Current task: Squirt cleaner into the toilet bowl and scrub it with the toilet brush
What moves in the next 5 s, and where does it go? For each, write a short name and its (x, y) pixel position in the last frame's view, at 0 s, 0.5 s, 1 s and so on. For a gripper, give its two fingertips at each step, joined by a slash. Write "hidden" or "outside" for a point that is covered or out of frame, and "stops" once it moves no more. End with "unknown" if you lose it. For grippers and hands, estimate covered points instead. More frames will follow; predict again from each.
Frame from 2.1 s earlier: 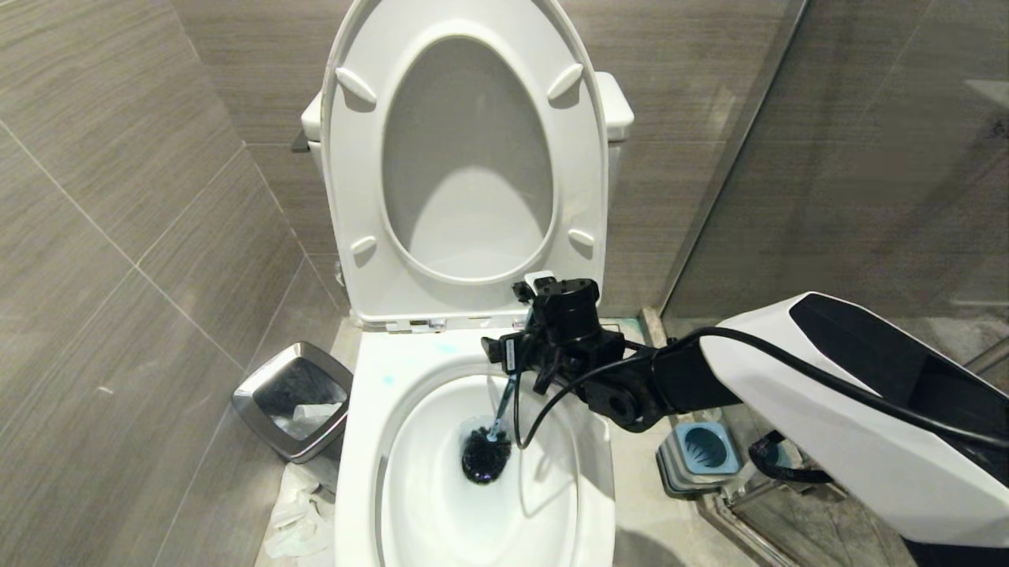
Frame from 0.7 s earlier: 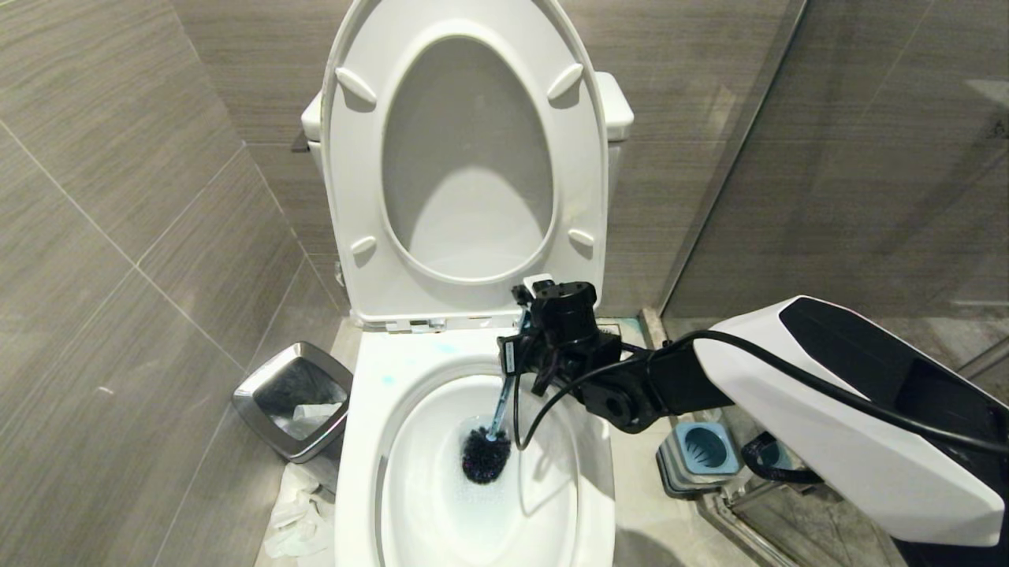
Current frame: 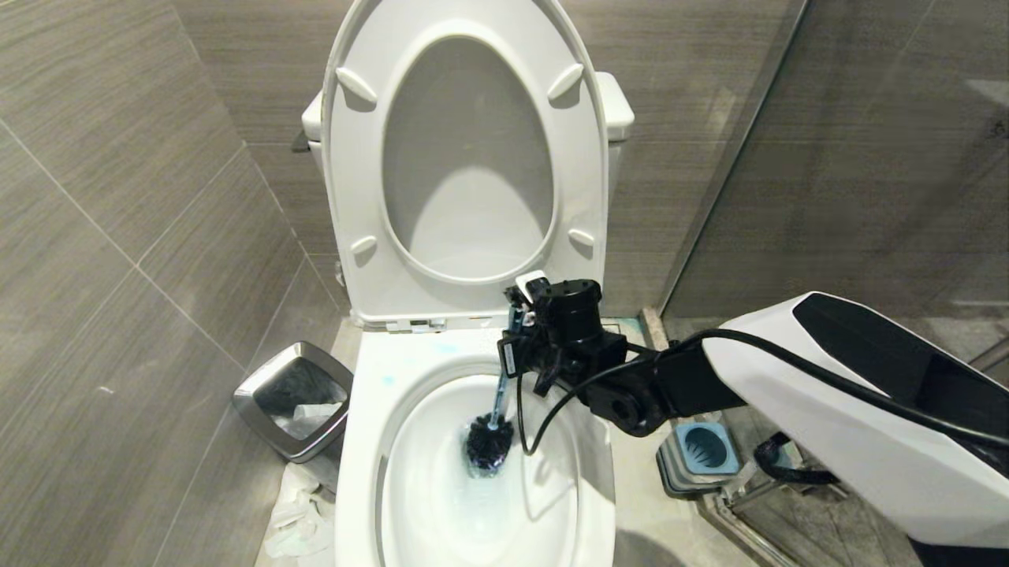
blue toilet brush with black bristles: (498, 394) (512, 394) (527, 367) (592, 316) (657, 266) (724, 222) (806, 271) (804, 341) (778, 362) (749, 386) (741, 395)
robot's right gripper: (511, 336)/(519, 334) (529, 365)/(536, 360) (523, 325)/(532, 319) (547, 278)/(557, 273) (609, 206)/(621, 204) (738, 174)/(749, 173) (830, 225)/(841, 224) (826, 299)/(836, 299) (796, 330)/(805, 328) (767, 353)/(775, 351) (754, 363)/(762, 360)

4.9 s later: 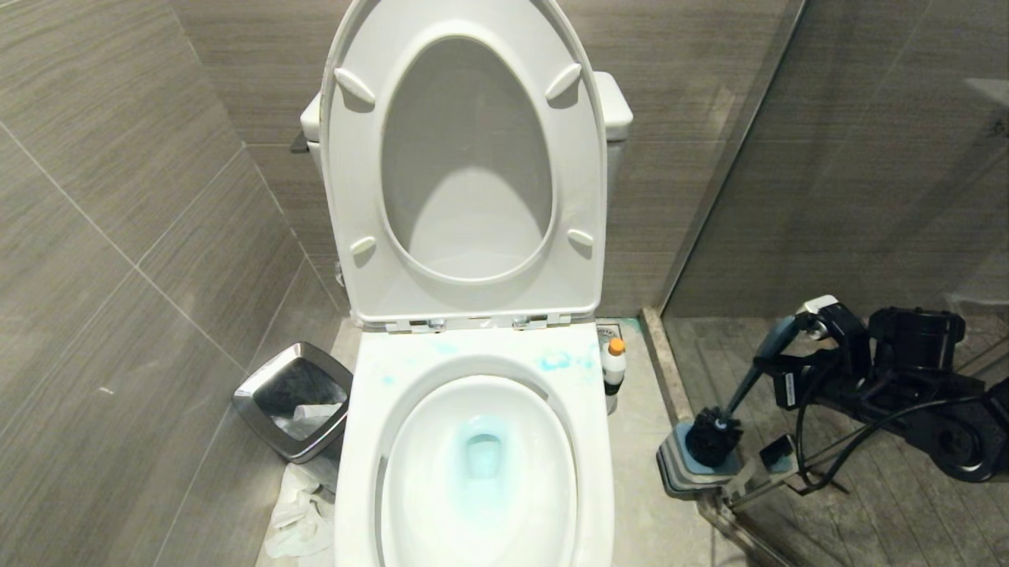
blue toilet brush with black bristles: (741, 394) (741, 397) (738, 411) (735, 420) stops
robot's right gripper: (757, 362)/(764, 360) (753, 366)/(761, 364) (754, 390)/(761, 387) (756, 408)/(763, 405) (766, 417)/(773, 414) (753, 415)/(785, 397) (747, 400)/(786, 365) (758, 381)/(805, 339) (755, 361)/(807, 311) (688, 350)/(736, 292) (663, 335)/(720, 276)

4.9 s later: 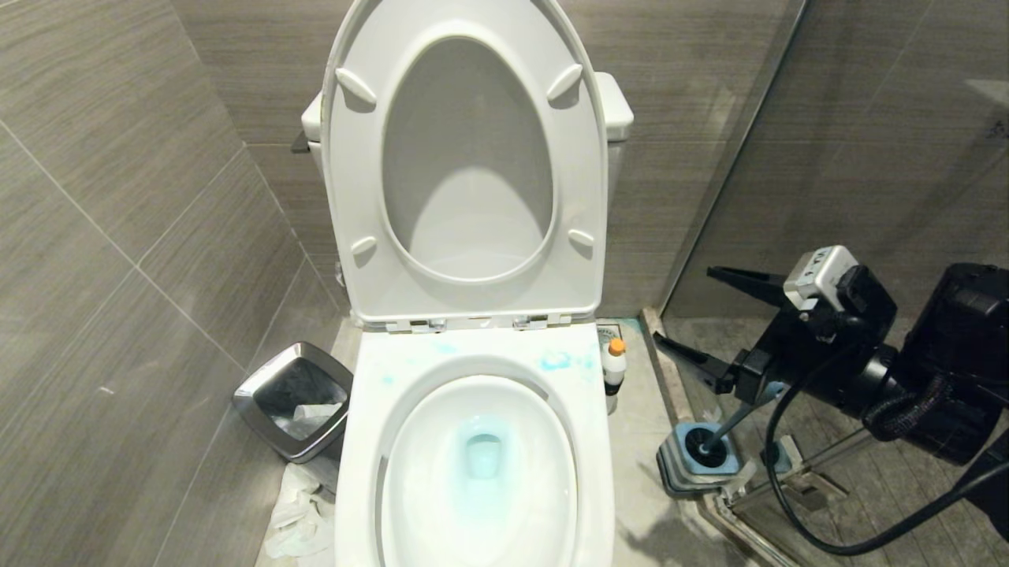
robot's right gripper: (659, 339)/(713, 275) (711, 355)/(778, 327) (771, 416)/(844, 406) (817, 424)/(853, 419) (888, 331)/(889, 330) outside outside outside outside stops

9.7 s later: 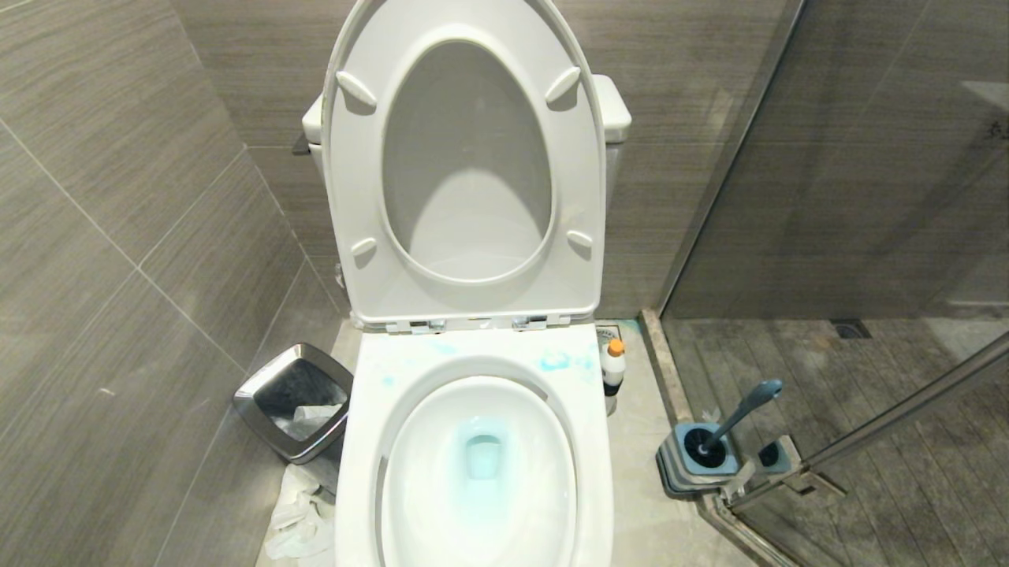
robot's left gripper: outside outside outside outside outside outside outside outside outside (246, 15)/(248, 15) (289, 70)/(290, 69)

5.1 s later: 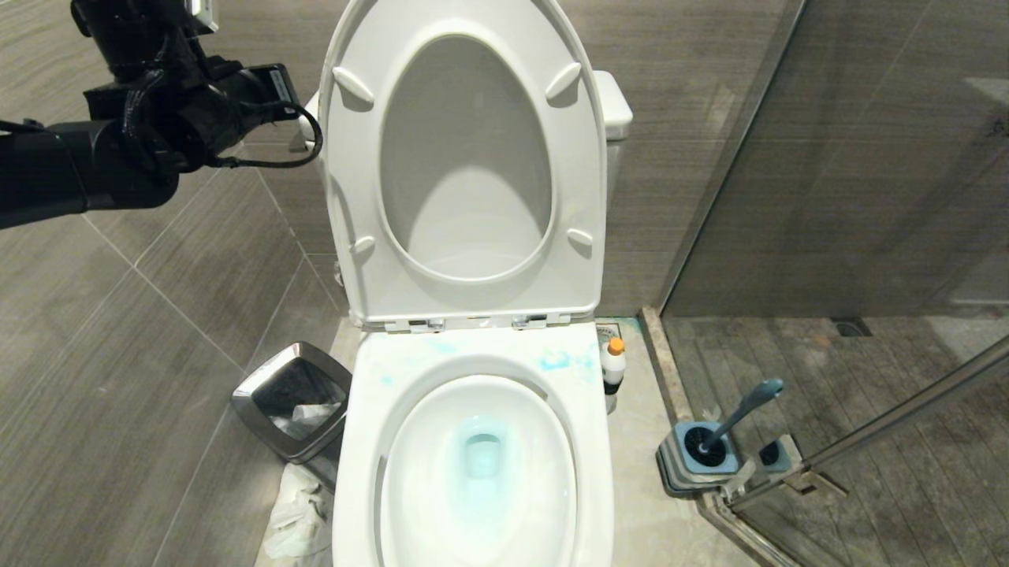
robot's left gripper: (294, 75)/(296, 75) (285, 89)/(287, 89) (296, 101)/(298, 101) (313, 116)/(314, 116) (316, 136)/(318, 136) (327, 156)/(329, 156) (342, 178)/(344, 178) (350, 186)/(351, 186) (347, 182)/(349, 182) (326, 152)/(327, 152) (252, 53)/(254, 53)

